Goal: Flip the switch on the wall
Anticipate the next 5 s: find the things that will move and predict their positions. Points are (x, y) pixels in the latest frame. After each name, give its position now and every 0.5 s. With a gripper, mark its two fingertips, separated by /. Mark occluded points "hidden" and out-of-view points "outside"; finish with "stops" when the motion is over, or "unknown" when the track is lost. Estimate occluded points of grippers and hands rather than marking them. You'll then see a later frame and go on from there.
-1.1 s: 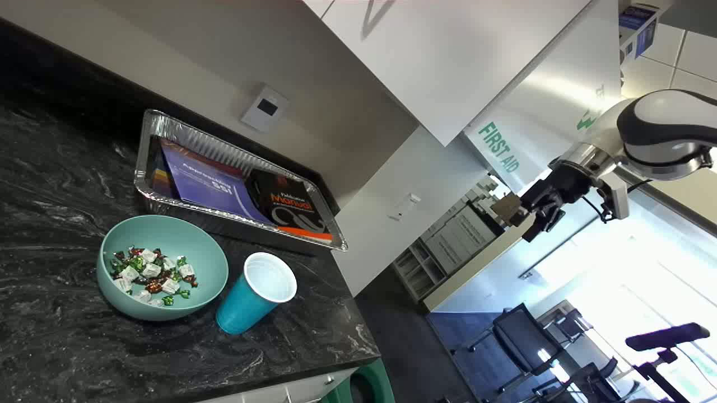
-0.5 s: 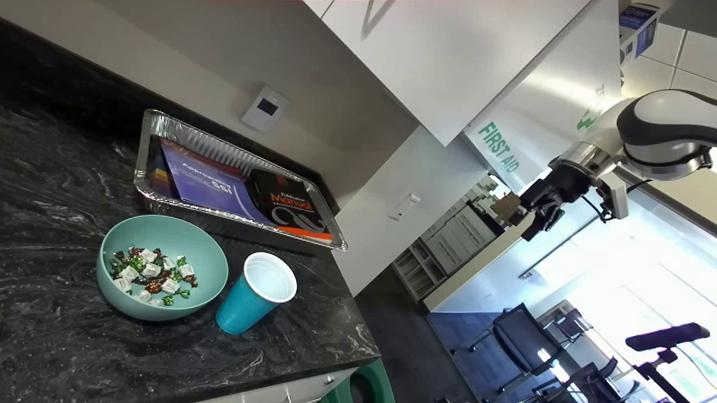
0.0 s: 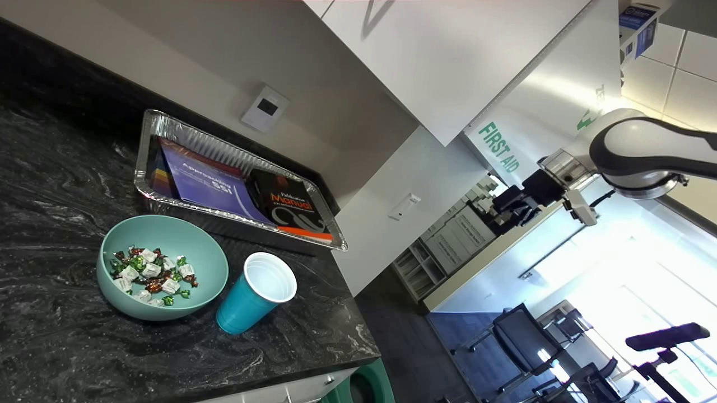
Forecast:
gripper: (498, 230)/(484, 221) (477, 231)/(461, 224) (468, 241)/(451, 235) (465, 225)/(447, 222) (463, 228)/(445, 225) (446, 219)/(438, 217) (430, 218)/(430, 217) (424, 220)/(424, 220) (421, 216)/(421, 216) (419, 215)/(419, 215) (411, 214)/(411, 213)

